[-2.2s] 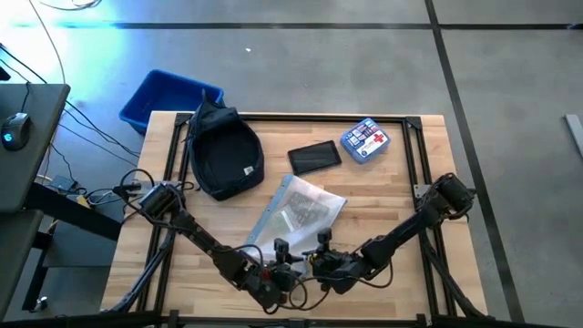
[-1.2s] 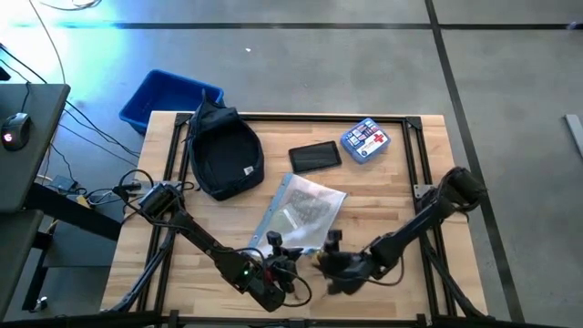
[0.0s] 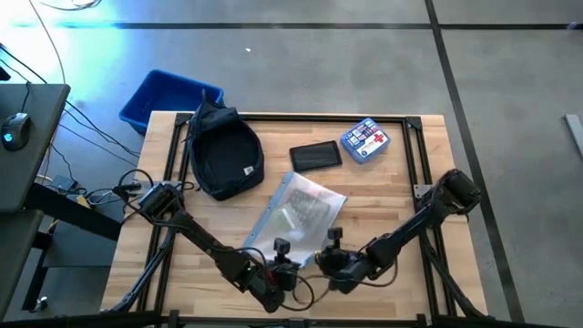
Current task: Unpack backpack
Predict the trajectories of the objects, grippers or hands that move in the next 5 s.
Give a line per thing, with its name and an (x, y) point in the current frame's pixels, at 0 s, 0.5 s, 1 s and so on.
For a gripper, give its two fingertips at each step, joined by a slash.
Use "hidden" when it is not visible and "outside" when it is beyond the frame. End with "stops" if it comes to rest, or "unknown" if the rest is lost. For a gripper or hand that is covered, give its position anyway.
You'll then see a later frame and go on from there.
clear zipper pouch with blue edges: (296, 220) (291, 220) (286, 213) (288, 224) (289, 230) stops
black calculator: (308, 209) (305, 211) (297, 203) (299, 212) (300, 218) (300, 218) (306, 221) (325, 240) (345, 220) (366, 185) (375, 168)
black smartphone: (315, 157) (315, 157) (315, 157) (315, 157) (315, 157) (315, 157) (315, 157) (315, 157) (315, 157) (315, 157) (301, 158)
robot's left gripper: (300, 267)/(300, 267) (288, 275)/(288, 275) (274, 260)/(274, 260) (290, 274)/(291, 279) (286, 231)/(288, 237) (288, 220)/(288, 220) (287, 224)/(287, 224) (280, 220)/(280, 220) stops
robot's right gripper: (314, 253)/(314, 253) (340, 220)/(340, 220) (363, 197)/(363, 197) (355, 219)/(355, 218) (330, 252)/(328, 244) (314, 241)/(312, 235) (309, 235)/(305, 230) (316, 242)/(315, 241) (355, 247)/(355, 247) (363, 190)/(363, 190) (354, 171)/(354, 170)

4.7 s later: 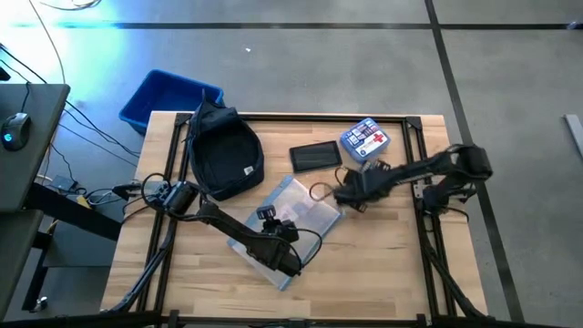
clear zipper pouch with blue edges: (285, 231) (285, 231) (286, 228) (288, 225) (288, 222) (286, 218) (284, 215) stops
black calculator: (374, 175) (375, 164) (380, 163) (384, 162) stops
black smartphone: (315, 157) (291, 159) stops
blue first aid kit: (365, 140) (351, 134) stops
robot's left gripper: (279, 220)/(280, 220) (280, 220)/(280, 220) (280, 222)/(280, 222) (280, 223)/(280, 223) (296, 249)/(296, 249) (299, 274)/(299, 286) (283, 256)/(285, 269) (258, 239)/(259, 242) (269, 256)/(270, 256) (274, 245)/(276, 252) (275, 237)/(278, 244)
robot's right gripper: (368, 182)/(368, 182) (359, 167)/(360, 166) (374, 159)/(377, 155) (363, 163)/(367, 153) (339, 256)/(336, 244) stops

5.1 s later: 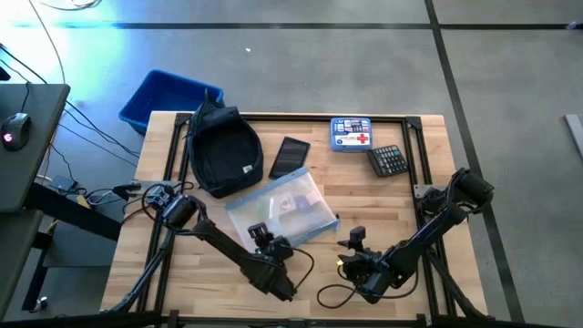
small purple case: (305, 209) (310, 215) (307, 215) (314, 223) (344, 250) (362, 239) (362, 239) (360, 237) (347, 214) (311, 158) (305, 159)
robot's left gripper: (273, 233)/(276, 240) (292, 237)/(292, 237) (293, 238)/(293, 238) (293, 238)/(293, 238) (284, 233)/(284, 234) (282, 235)/(282, 235) stops
robot's right gripper: (338, 254)/(337, 243) (324, 254)/(323, 243) (318, 227)/(320, 218) (323, 230)/(323, 230) (351, 246)/(351, 246) (340, 213)/(340, 213) (364, 247)/(362, 242) (368, 247)/(363, 233) (338, 197)/(338, 196) (303, 153)/(303, 153) (300, 156)/(302, 153)

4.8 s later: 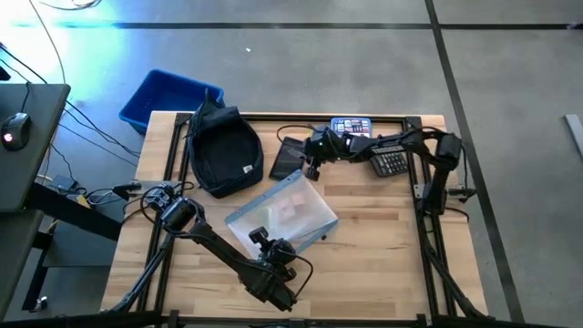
clear zipper pouch with blue edges: (281, 217) (281, 217) (281, 217) (291, 222) (298, 227) stops
small pale blue eraser: hidden hidden hidden hidden hidden hidden (332, 241) (323, 179) (322, 150) (324, 141) (325, 139)
robot's left gripper: (283, 238)/(283, 238) (283, 238)/(283, 238) (284, 239)/(284, 239) (305, 248)/(305, 248) (305, 247)/(305, 247) (305, 249)/(305, 249) (293, 242)/(293, 242) (294, 242)/(294, 242) stops
robot's right gripper: (300, 158)/(300, 157) (301, 157)/(305, 147) (327, 225)/(322, 213) (325, 258)/(322, 245) (310, 254)/(309, 238) (304, 253)/(303, 238) (332, 253)/(330, 243) (321, 185)/(324, 177) (312, 145)/(323, 135) (313, 199)/(317, 177) (342, 287)/(334, 263)

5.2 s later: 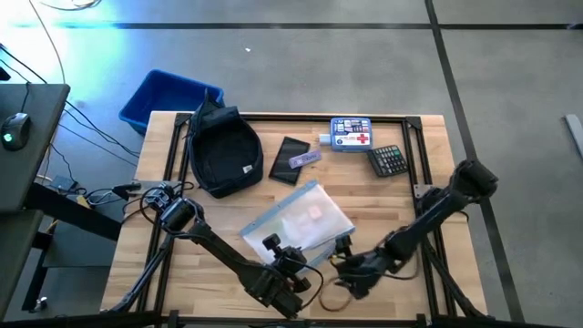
clear zipper pouch with blue edges: (298, 228) (294, 228) (290, 229) (286, 230) (282, 233) (278, 236) (277, 239) (284, 244) (294, 248) (298, 245) (300, 244)
robot's left gripper: (302, 248)/(302, 248) (306, 253)/(306, 253) (306, 254)/(306, 254) (305, 252)/(305, 252) (300, 255)/(300, 255) (297, 257)/(298, 261) (284, 235)/(289, 243) (276, 208)/(276, 208) (287, 221)/(287, 221) (289, 220)/(289, 220) (293, 221)/(293, 221)
robot's right gripper: (333, 282)/(326, 260) (306, 241)/(306, 224) (301, 221)/(302, 216) (298, 217)/(299, 209) (284, 223)/(287, 207) (301, 228)/(302, 216) (304, 233)/(305, 220) (304, 234)/(306, 221) (315, 230)/(317, 217) (309, 229)/(308, 214) (302, 230)/(301, 213)

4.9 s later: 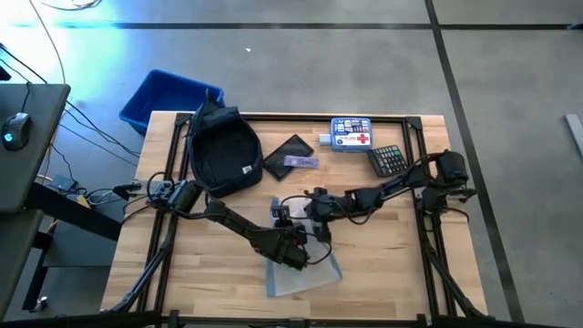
clear zipper pouch with blue edges: (301, 244) (300, 244) (295, 249) (292, 251) (296, 250) (302, 251) stops
robot's left gripper: (293, 221)/(293, 221) (287, 220)/(287, 220) (281, 218)/(281, 218) (277, 217)/(277, 217) (292, 224)/(292, 224) (304, 223)/(304, 223) (298, 224)/(298, 224) stops
robot's right gripper: (303, 228)/(303, 211) (305, 222)/(305, 220) (320, 232)/(320, 232) (311, 237)/(310, 234) (309, 245)/(307, 228) (308, 244)/(307, 228) (324, 239)/(323, 224) (317, 232)/(317, 217) (321, 233)/(322, 219) (332, 238)/(332, 225) (331, 235)/(330, 222)

